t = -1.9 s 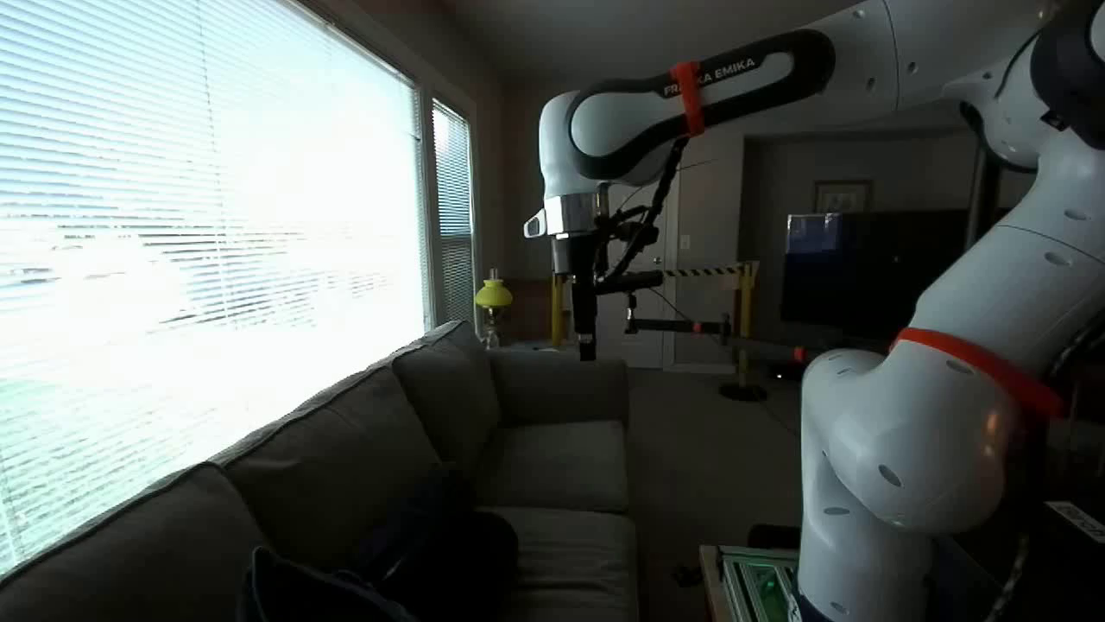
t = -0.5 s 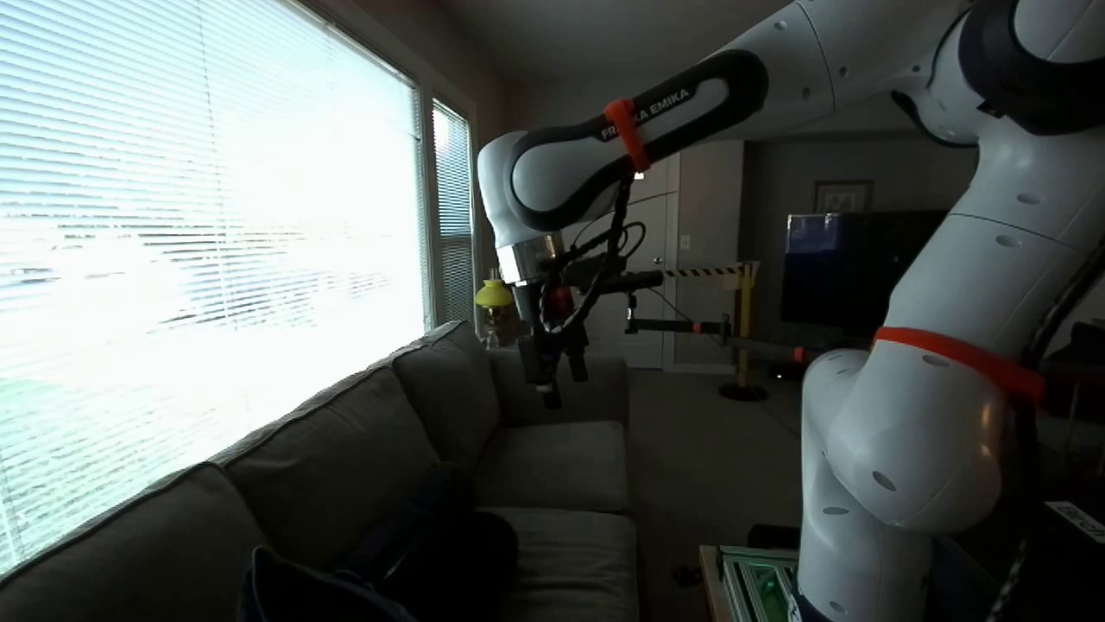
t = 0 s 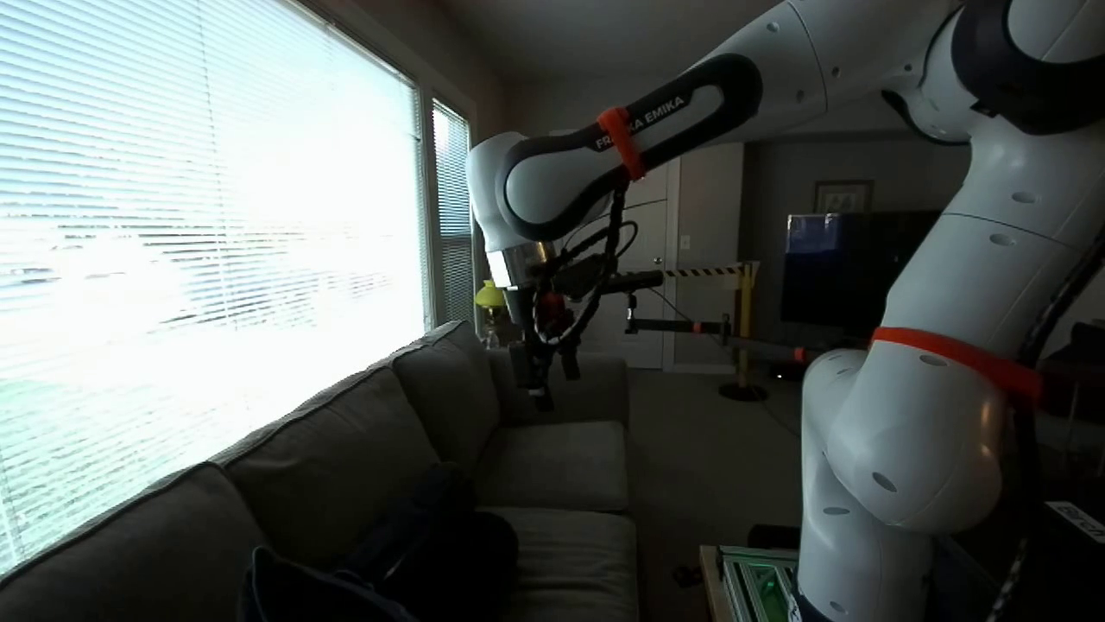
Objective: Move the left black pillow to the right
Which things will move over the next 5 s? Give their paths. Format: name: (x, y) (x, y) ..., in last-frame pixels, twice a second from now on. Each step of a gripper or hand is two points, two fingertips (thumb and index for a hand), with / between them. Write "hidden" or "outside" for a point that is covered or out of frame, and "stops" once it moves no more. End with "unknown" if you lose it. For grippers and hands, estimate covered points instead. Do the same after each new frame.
gripper: (572, 380)/(548, 409) (568, 390)/(537, 419) (504, 419)/(461, 437) (450, 446)/(405, 464) (434, 470)/(388, 493) (430, 477)/(373, 500) (389, 512)/(325, 536) (332, 547)/(258, 574) (293, 570)/(217, 609) (267, 574)/(206, 619) (253, 592)/(234, 609)

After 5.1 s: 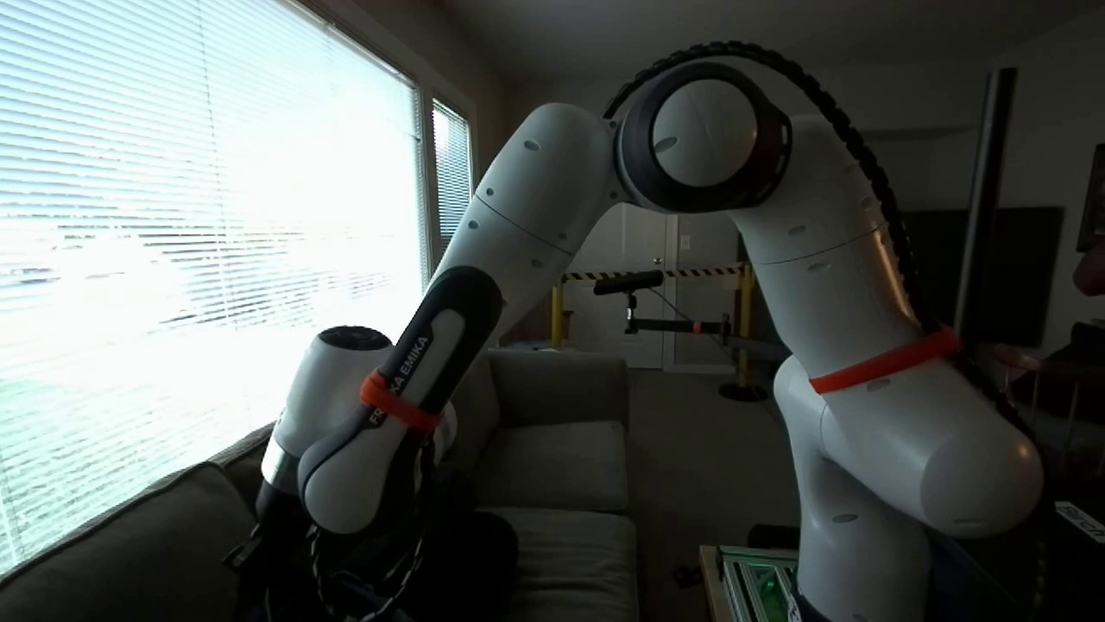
black pillow: (325, 600) (368, 593) (390, 577) (390, 564) (428, 556) (434, 556) (435, 551) (436, 546) (429, 546) (419, 547) (407, 543)
gripper: (267, 582)/(257, 591) (338, 526)/(331, 531) (382, 518)/(376, 525) (379, 486)/(373, 492) (416, 471)/(410, 477) (422, 465)/(415, 470) (430, 458)/(423, 462) (435, 442)/(429, 445) (426, 439)/(419, 441) (414, 443)/(408, 444) (402, 436)/(397, 436)

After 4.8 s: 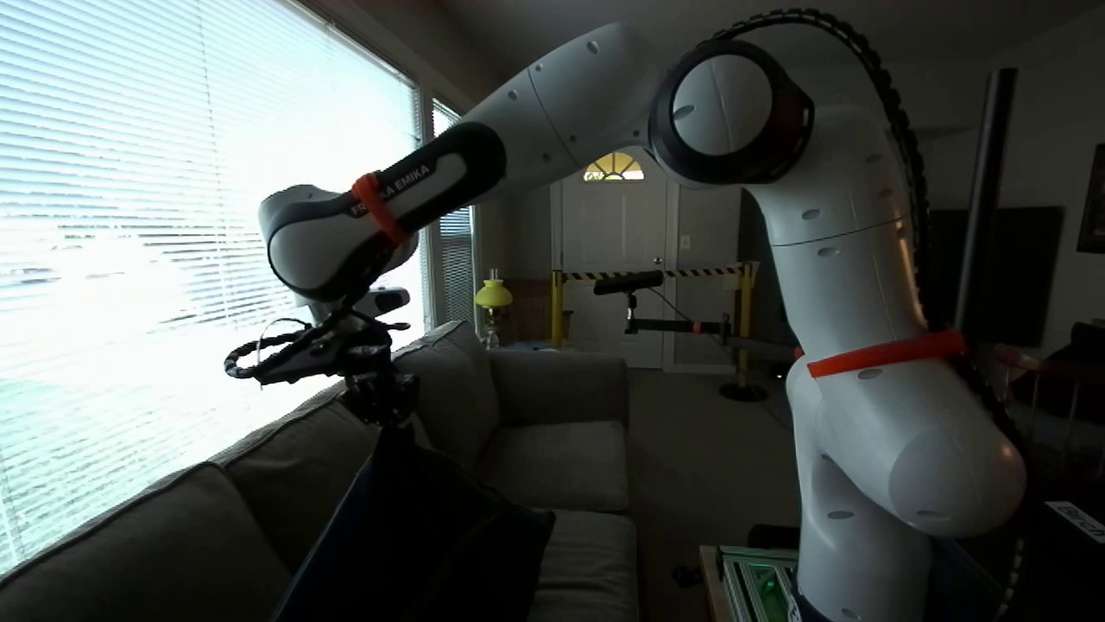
black pillow: (414, 546) (399, 540) (396, 546) (417, 557) (480, 566) (535, 578) (557, 599) (575, 615) stops
gripper: (408, 441)/(403, 441) (394, 429)/(388, 429) (393, 435)/(388, 434) (408, 458)/(404, 457) (427, 468)/(417, 466) (433, 476)/(408, 468) (439, 482)/(410, 476) (466, 499)/(433, 501) (492, 505)/(451, 517) (510, 516)/(464, 531) (519, 550)/(464, 566)

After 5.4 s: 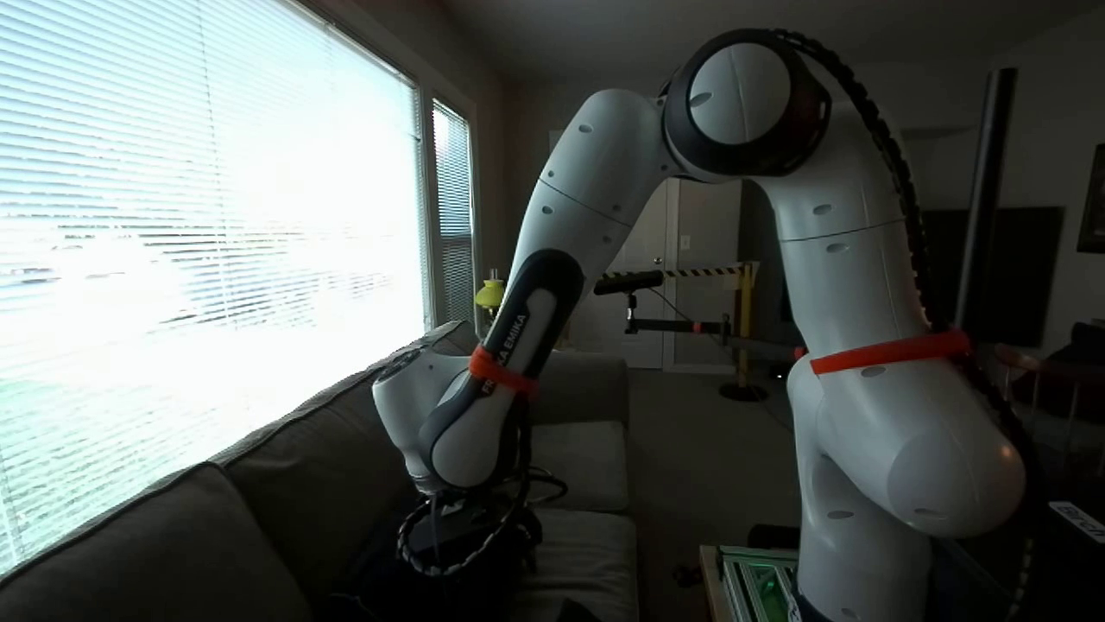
gripper: (532, 565)/(475, 587) (537, 578)/(482, 596) outside outside outside outside outside outside outside outside outside

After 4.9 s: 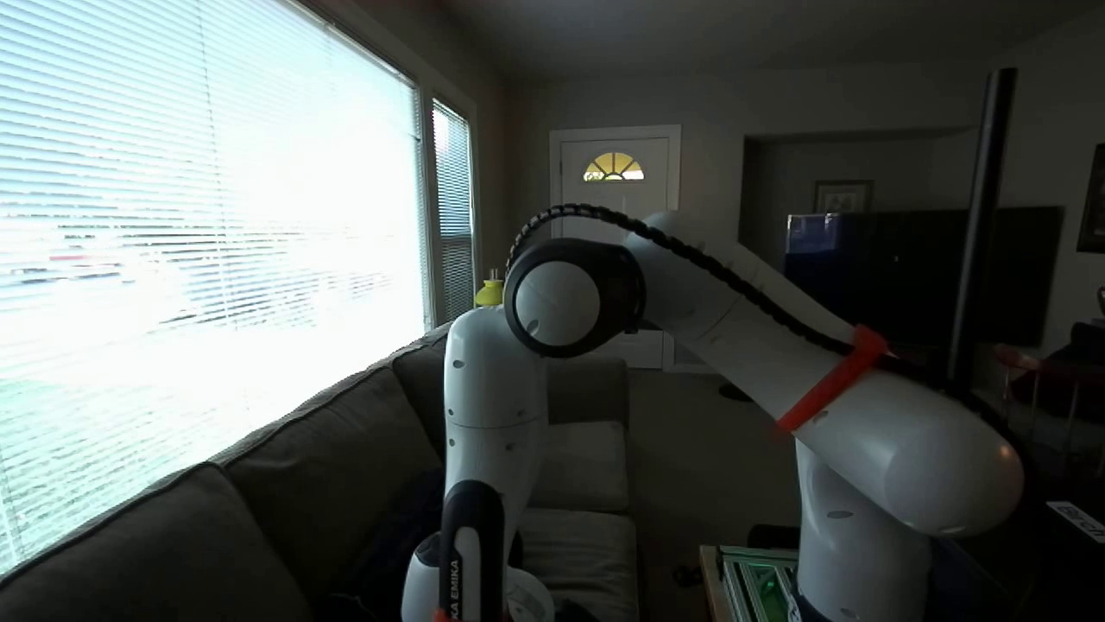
black pillow: (575, 615) (569, 615) (565, 613) (529, 602) (493, 591) (464, 580) (445, 568) stops
human hand: outside outside outside outside outside (1100, 83)/(1084, 94) (1100, 79)/(1083, 92) (1098, 86)/(1081, 98) (1093, 102)/(1072, 113) (1085, 123)/(1058, 132) (1077, 136)/(1041, 145)
gripper: outside outside outside (390, 599)/(384, 601) (387, 535)/(381, 537) (381, 506)/(375, 507) (378, 477)/(372, 476) (391, 457)/(385, 455) (410, 431)/(405, 429) (417, 443)/(412, 441) (418, 461)/(413, 459)

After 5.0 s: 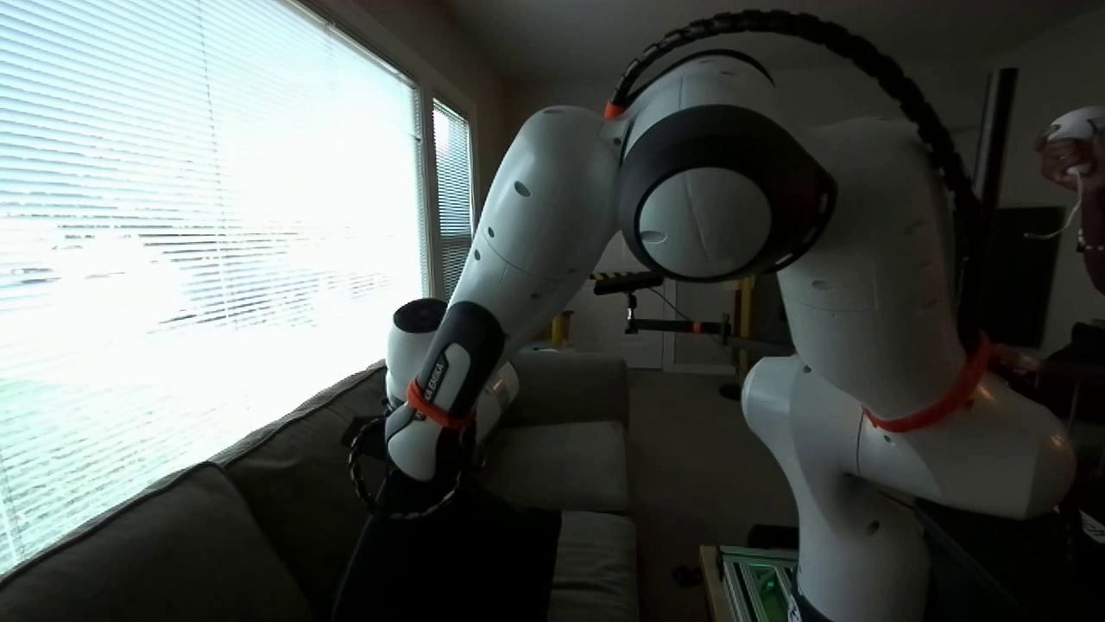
human hand: (1077, 136)/(1041, 145) (1042, 177)/(1006, 189) (1045, 180)/(1005, 192) (1070, 149)/(1023, 158) (1081, 123)/(1035, 135) (1078, 107)/(1036, 120) (1071, 93)/(1029, 109) outside outside outside outside
gripper: (418, 461)/(413, 459) (419, 482)/(414, 480) (426, 501)/(414, 497) (412, 496)/(376, 482) (401, 484)/(358, 465) (387, 469)/(343, 448) (384, 468)/(338, 449) (369, 465)/(314, 454) (366, 478)/(304, 482) (377, 489)/(318, 509) (422, 496)/(384, 528)

